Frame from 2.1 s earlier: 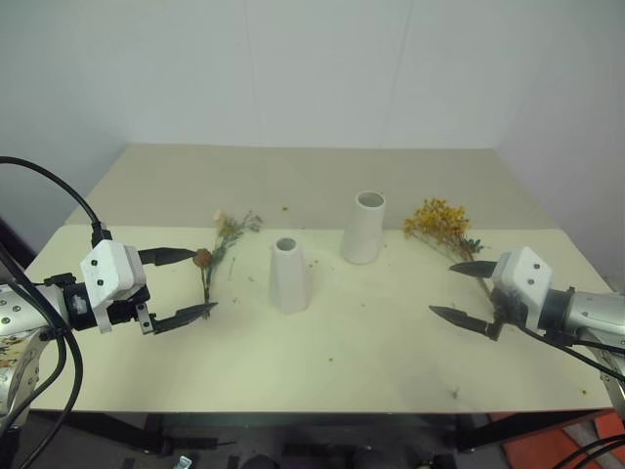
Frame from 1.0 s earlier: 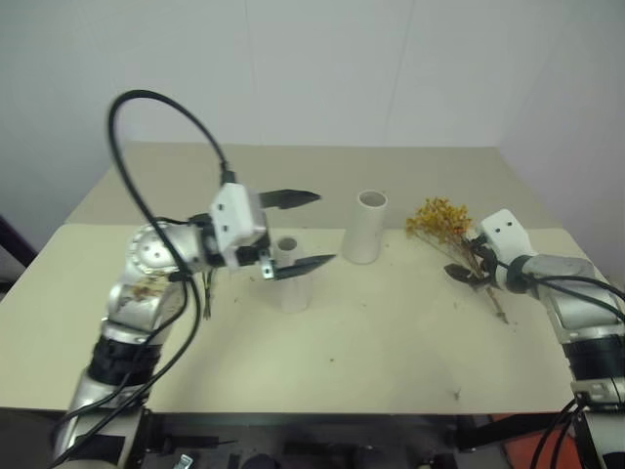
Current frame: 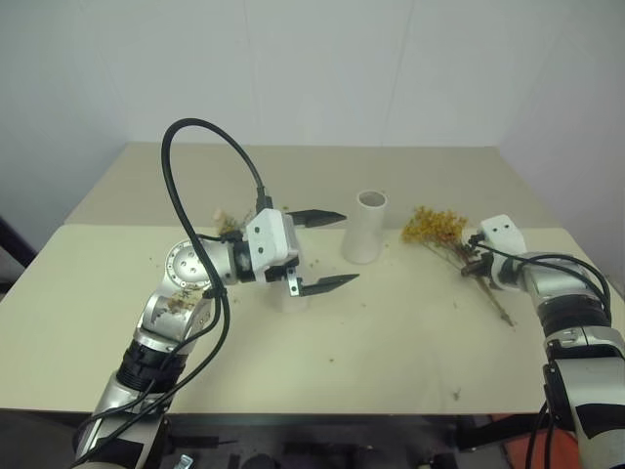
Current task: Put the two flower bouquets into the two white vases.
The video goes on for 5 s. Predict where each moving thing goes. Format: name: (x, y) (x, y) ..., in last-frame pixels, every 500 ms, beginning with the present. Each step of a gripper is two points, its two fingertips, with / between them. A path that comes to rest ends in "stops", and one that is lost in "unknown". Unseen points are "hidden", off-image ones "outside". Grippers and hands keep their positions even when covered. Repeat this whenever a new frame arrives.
yellow flower bouquet: (448, 244) (468, 189) (488, 66) (448, 55) (403, 77) (378, 97) (381, 119) (388, 143) (380, 155) (387, 156) (392, 156)
left gripper: (347, 217)/(359, 275) (307, 206)/(322, 260) (284, 204)/(300, 256) (286, 205)/(303, 258) (286, 197)/(306, 251) (286, 193)/(306, 246) (284, 193)/(305, 245) (284, 192)/(305, 245) (238, 169)/(273, 215) (168, 193)/(216, 219) (145, 261)/(190, 267)
right gripper: (469, 262)/(461, 271) (478, 201)/(473, 204) (478, 113)/(472, 111) (425, 98)/(419, 96) (393, 127)/(387, 126) (378, 149)/(372, 147) (384, 156)/(363, 165) (394, 161)/(354, 186) (393, 195)/(361, 227) (391, 222)/(373, 267) (377, 234)/(371, 286)

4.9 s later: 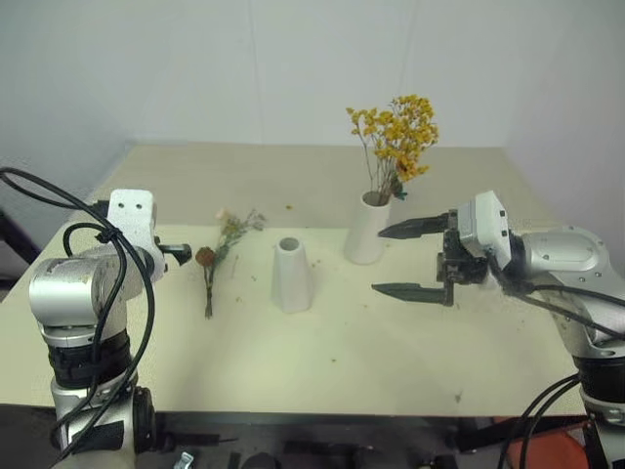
mixed bouquet with pine cone: (222, 253) (227, 251) (227, 251) (228, 248) (200, 119) (226, 78) (239, 87) (250, 95) (267, 103) (300, 140) (304, 151)
left gripper: (135, 257)/(183, 264) (184, 277)/(219, 280) (201, 278)/(221, 279) (209, 273)/(216, 275) (184, 164)/(192, 164) (237, 126)/(244, 124) (252, 150)/(258, 148) (263, 167)/(269, 166) (273, 178)/(279, 178) (290, 204)/(296, 204) (290, 211)/(296, 213)
right gripper: (377, 234)/(371, 286) (377, 233)/(371, 284) (383, 234)/(372, 282) (386, 234)/(373, 281) (385, 222)/(367, 269) (379, 224)/(356, 270) (382, 226)/(356, 271) (384, 228)/(356, 272) stops

